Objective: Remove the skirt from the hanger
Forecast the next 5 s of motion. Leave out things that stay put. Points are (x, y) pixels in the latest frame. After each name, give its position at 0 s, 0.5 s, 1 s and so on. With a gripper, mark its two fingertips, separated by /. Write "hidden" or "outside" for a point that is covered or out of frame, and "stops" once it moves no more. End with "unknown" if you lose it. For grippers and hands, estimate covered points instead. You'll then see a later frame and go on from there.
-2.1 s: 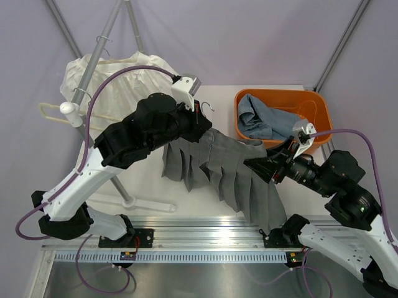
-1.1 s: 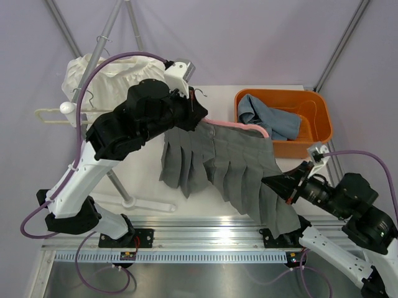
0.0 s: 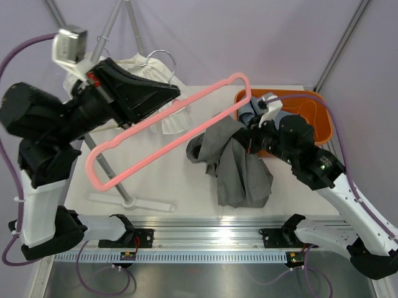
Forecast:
grey pleated skirt: (231, 161) (272, 78) (293, 84) (286, 103) (280, 85) (286, 99) (285, 113) (285, 118) (287, 113) stops
pink hanger: (169, 129) (167, 155) (181, 160) (184, 160) (185, 160) (184, 161) (187, 165) (190, 167) (187, 178) (186, 183) (187, 183)
robot's left gripper: (178, 87)/(178, 88) (180, 121)/(180, 122) (193, 133)/(194, 133) (196, 134)/(196, 134) (197, 134)/(197, 134) (197, 134)/(197, 134) (200, 139)/(200, 139) (203, 141)/(204, 142) (208, 152)/(208, 152) (199, 160)/(199, 160) (201, 160)/(201, 160)
robot's right gripper: (235, 133)/(235, 133) (295, 17)/(295, 17) (315, 22)/(315, 22) (294, 66)/(294, 66) (305, 24)/(305, 24) (307, 59)/(307, 59) (287, 120)/(291, 122) (272, 94)/(290, 104) (255, 137)/(261, 133) (256, 182)/(252, 168) (253, 173)/(253, 173)

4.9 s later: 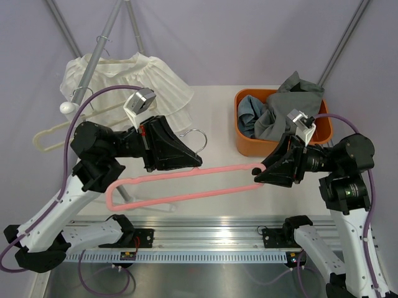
pink hanger: (187, 184) (188, 182) (190, 177) (199, 162) (198, 136) (163, 117) (131, 118) (116, 120) (108, 124) (102, 124) (95, 125)
robot's left gripper: (200, 160)/(200, 161) (209, 148)/(196, 166) (190, 139)/(192, 158) (170, 117)/(178, 142) (127, 93)/(133, 134) (114, 66)/(132, 91) (95, 61)/(117, 78) (92, 59)/(116, 78) (91, 58)/(117, 75) (100, 60)/(126, 73) (105, 66)/(131, 79)
robot's right gripper: (255, 177)/(252, 171) (252, 178)/(252, 178) (256, 177)/(256, 177) (260, 174)/(260, 174) (249, 144)/(249, 144) (218, 116)/(218, 116) (186, 112)/(186, 112) (169, 110)/(169, 110) (162, 116)/(162, 116) (155, 123)/(155, 120) (169, 83)/(177, 76)

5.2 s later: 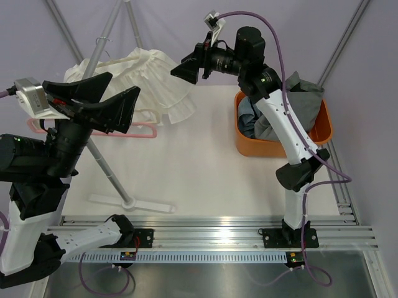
white ruffled skirt: (129, 89) (128, 89) (129, 88) (118, 92) (133, 92) (125, 97) (116, 106) (129, 120) (166, 116) (201, 129) (211, 165)
cream hanger: (112, 65) (112, 65) (112, 65) (107, 66) (113, 66) (107, 71) (97, 80) (112, 92) (155, 92) (196, 91) (198, 133)
robot's left gripper: (112, 73)/(139, 86) (120, 83)/(146, 96) (123, 85)/(149, 100) (119, 86)/(146, 101) (117, 86)/(143, 101) (118, 85)/(143, 103) (114, 80)/(137, 99) (125, 78)/(146, 96) (161, 92)/(177, 104) (163, 104)/(179, 110) (180, 112)/(191, 115)
robot's right gripper: (171, 73)/(181, 63) (167, 83)/(176, 66) (158, 85)/(166, 66) (143, 93)/(149, 73) (141, 83)/(146, 66) (141, 74)/(141, 73) (126, 79)/(126, 79) (136, 92)/(136, 92) (177, 94)/(177, 93) (229, 103)/(229, 103) (228, 142)/(229, 142)

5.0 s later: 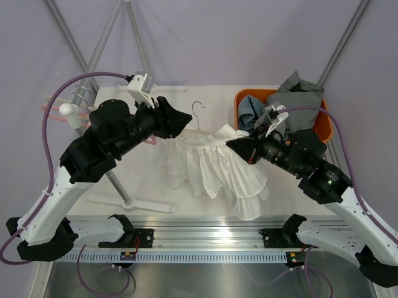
white ruffled skirt: (211, 168) (210, 169) (210, 169) (213, 171) (201, 168) (207, 170) (212, 173) (205, 170) (201, 170) stops
cream hanger: (198, 137) (196, 137) (196, 137) (198, 138) (190, 135) (195, 139) (194, 144) (194, 133) (202, 134) (214, 141) (216, 139)
robot's left gripper: (180, 114)/(191, 116) (182, 121)/(195, 123) (193, 125)/(203, 126) (203, 123)/(205, 123) (197, 119)/(199, 119) (198, 120)/(199, 120) (199, 131)/(200, 131) (193, 108)/(194, 108) (218, 106)/(219, 107) (224, 109)/(225, 109) (226, 109)/(226, 109)
robot's right gripper: (229, 142)/(229, 142) (226, 143)/(226, 143) (227, 143)/(227, 143) (230, 147)/(233, 144) (242, 167)/(249, 161) (254, 167)/(254, 167) (298, 170)/(298, 170) (263, 177)/(263, 177) (228, 156)/(228, 156) (220, 145)/(220, 145) (212, 155)/(212, 155)

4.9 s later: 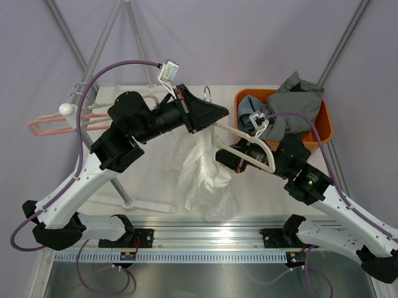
white ruffled skirt: (202, 171) (199, 169) (199, 165) (202, 144) (262, 115) (294, 96) (295, 98) (291, 108) (283, 120) (280, 121) (279, 119)
cream hanger: (216, 140) (214, 134) (218, 139) (194, 145) (197, 155) (198, 162) (203, 167) (206, 170) (207, 173) (207, 174) (208, 178)
robot's left gripper: (226, 109)/(227, 110) (222, 105)/(223, 105) (232, 109)/(232, 110) (193, 110)/(193, 111) (207, 132)/(207, 133) (208, 137)/(208, 138) (214, 143)/(215, 144) (217, 147)/(218, 147) (218, 149)/(218, 150) (218, 151)/(219, 152) (218, 154)/(218, 154)
robot's right gripper: (212, 154)/(212, 154) (216, 156)/(216, 156) (186, 136)/(186, 136) (217, 98)/(217, 98) (284, 14)/(284, 14) outside outside (307, 53)/(307, 53) (296, 107)/(296, 107) (269, 139)/(269, 139) (264, 132)/(281, 136)

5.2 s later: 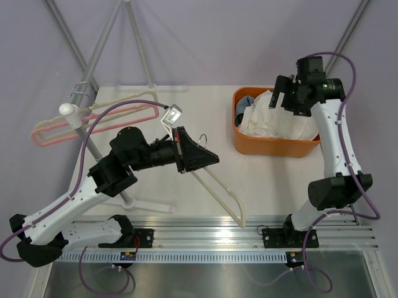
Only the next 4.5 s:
cream hanger: (208, 180) (204, 199) (181, 216) (169, 224) (162, 217) (163, 205) (177, 198) (195, 195) (202, 196) (205, 195)
robot's left gripper: (218, 158)/(219, 159) (218, 171)/(217, 172) (201, 183)/(200, 184) (190, 190)/(188, 191) (186, 191)/(179, 193) (210, 171)/(188, 192) (206, 169)/(191, 194) (193, 154)/(193, 174) (199, 148)/(204, 162) (196, 151)/(201, 159)
robot's right gripper: (271, 108)/(294, 114) (238, 139)/(244, 146) (238, 156)/(229, 151) (237, 176)/(224, 167) (221, 181)/(221, 181) (228, 186)/(228, 186) (232, 187)/(232, 187) (248, 192)/(248, 192) (250, 195)/(250, 195) (255, 194)/(255, 194)

